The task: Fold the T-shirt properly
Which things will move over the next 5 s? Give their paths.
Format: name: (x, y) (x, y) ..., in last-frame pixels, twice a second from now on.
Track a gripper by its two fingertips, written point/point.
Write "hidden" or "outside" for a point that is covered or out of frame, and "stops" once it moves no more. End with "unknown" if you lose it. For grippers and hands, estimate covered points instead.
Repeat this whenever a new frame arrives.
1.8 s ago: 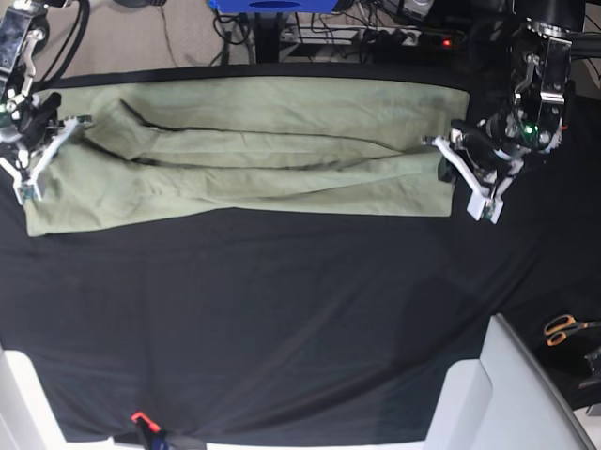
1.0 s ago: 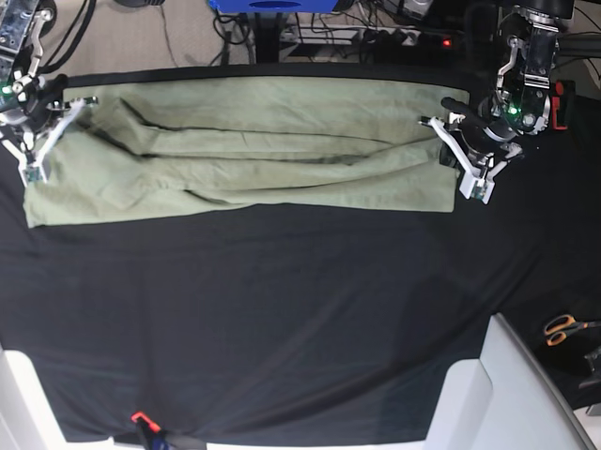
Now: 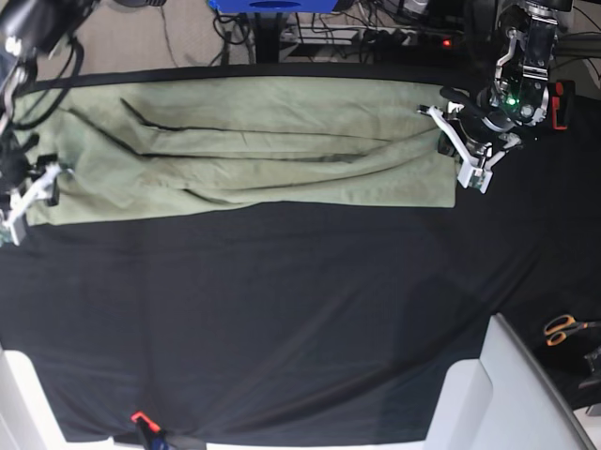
light green T-shirt: (237, 145) (237, 145) (237, 145) (237, 145) (237, 145) (237, 145) (289, 150) (302, 152) (280, 151) (276, 151) (274, 151)
robot's left gripper: (444, 152)/(443, 152) (444, 152)/(442, 152) (445, 152)/(443, 152) (454, 162)/(429, 155) (494, 157)/(446, 151) (437, 160)/(419, 160) (517, 170)/(515, 170) (454, 176)/(451, 176) (369, 169)/(366, 168) (349, 172)/(346, 172) (343, 172)/(341, 172)
robot's right gripper: (52, 207)/(27, 208) (50, 210)/(49, 210) (45, 230)/(44, 230) (31, 251)/(30, 251) (37, 213)/(36, 213) (48, 207)/(46, 207) (50, 193)/(49, 193) (49, 197)/(48, 196) (44, 206)/(43, 206) stops

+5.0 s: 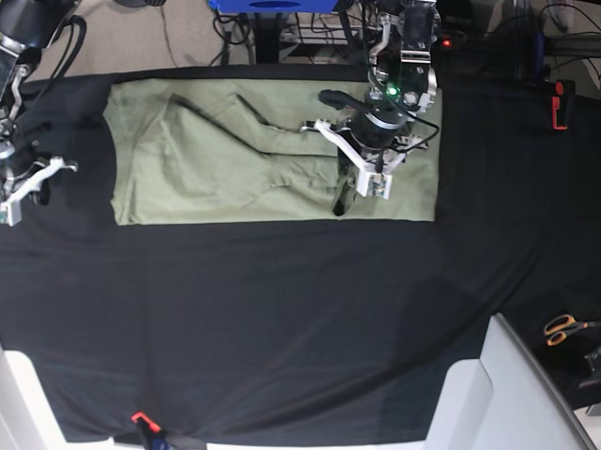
robot's left gripper: (343, 172)/(341, 172) (336, 176)/(294, 173) (385, 199)/(372, 199) (468, 156)/(468, 156) (517, 117)/(517, 117) (513, 107)/(513, 107) (512, 102)/(512, 102) stops
robot's right gripper: (44, 207)/(42, 207) (43, 208)/(42, 208) (44, 208)/(43, 208) (130, 173)/(128, 174) (265, 199)/(252, 213) (325, 168)/(301, 210) (347, 192)/(318, 224) (331, 191)/(313, 208) (318, 207)/(317, 209) (319, 211)/(317, 212) (322, 211)/(302, 227)

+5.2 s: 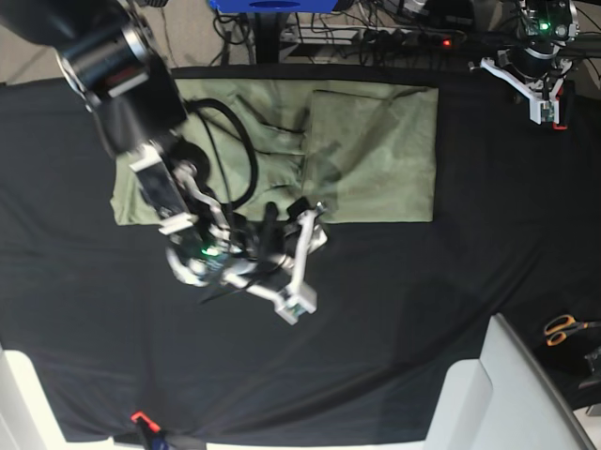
robot's left gripper: (512, 101)/(512, 101) (473, 117)/(473, 117) (335, 110)/(335, 110) (365, 125)/(332, 114) (353, 116)/(326, 107) (323, 114)/(322, 114) (322, 112)/(321, 112) (308, 107)/(307, 107) (372, 138)/(366, 137) (510, 117)/(481, 118) (515, 103)/(488, 107)
robot's right gripper: (326, 241)/(296, 260) (262, 180)/(245, 193) (165, 173)/(163, 174) (166, 165)/(163, 166) (165, 164)/(162, 165) (166, 164)/(163, 165) (166, 165)/(164, 166) (166, 165)/(164, 166) (144, 184)/(119, 189) (136, 170)/(92, 167) (176, 154)/(131, 157)

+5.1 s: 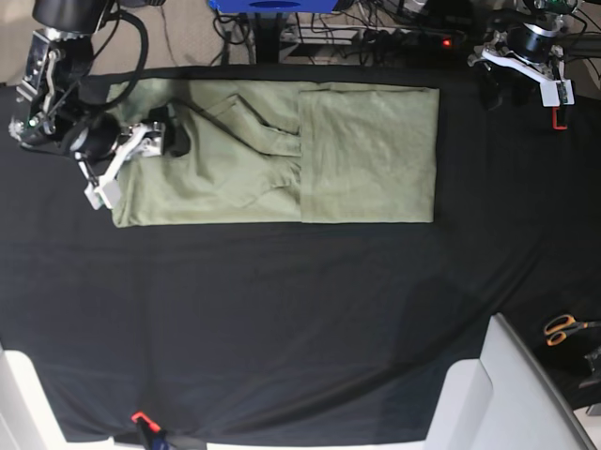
light green T-shirt: (273, 153) (273, 153) (266, 152) (230, 150) (211, 155) (241, 153) (252, 153) stops
robot's right gripper: (185, 151)/(141, 154) (189, 167)/(153, 168) (177, 152)/(167, 152) (91, 157)/(88, 157) (143, 174)/(139, 175) (220, 181)/(217, 182) (253, 173)/(250, 174) (279, 176)/(276, 177) (279, 178)/(272, 179) (325, 157)/(300, 167) (347, 150)/(323, 164)

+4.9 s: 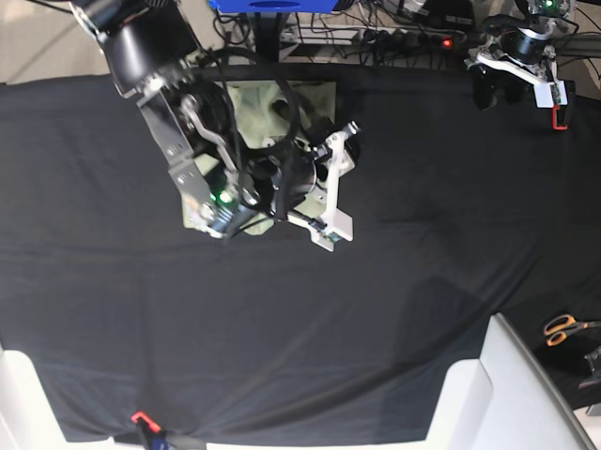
light green T-shirt: (256, 154) (256, 154) (256, 154) (258, 154) (262, 155) (265, 157) (265, 157) (265, 157) (257, 163) (249, 169) (240, 175)
robot's left gripper: (508, 102)/(483, 107) (510, 108)/(485, 113) (505, 108)/(478, 112) (501, 107)/(474, 111) (501, 107)/(474, 110) (495, 107)/(467, 111) (378, 173)/(329, 170) (324, 158)/(281, 158) (293, 153)/(287, 152) (310, 192)/(306, 185) (250, 207)/(249, 200)
robot's right gripper: (354, 154)/(330, 169) (295, 167)/(272, 185) (231, 183)/(230, 184) (285, 187)/(284, 188) (356, 168)/(355, 169) (282, 197)/(282, 197) (203, 179)/(202, 179) (129, 192)/(128, 192) (101, 185)/(101, 185) (114, 184)/(114, 184) (114, 185)/(113, 185)

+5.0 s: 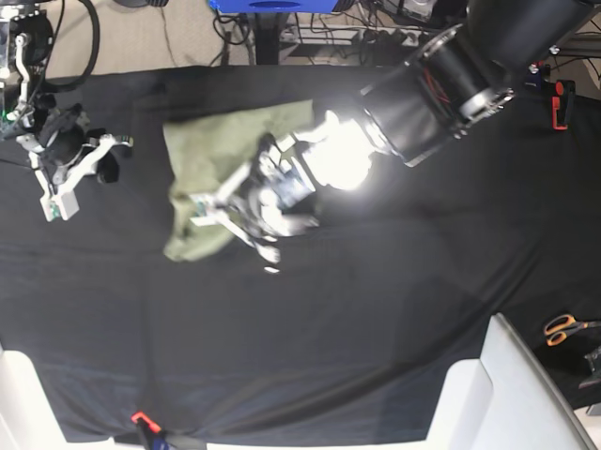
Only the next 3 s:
robot's left gripper: (250, 207)/(249, 200) (245, 199)/(245, 192) (245, 220)/(246, 192) (239, 331)/(228, 262) (418, 137)/(417, 137) outside (355, 10)/(355, 10)
robot's right gripper: (114, 185)/(113, 185) (106, 185)/(106, 185) (106, 185)/(106, 185) (108, 172)/(108, 172) (66, 98)/(65, 98) outside outside

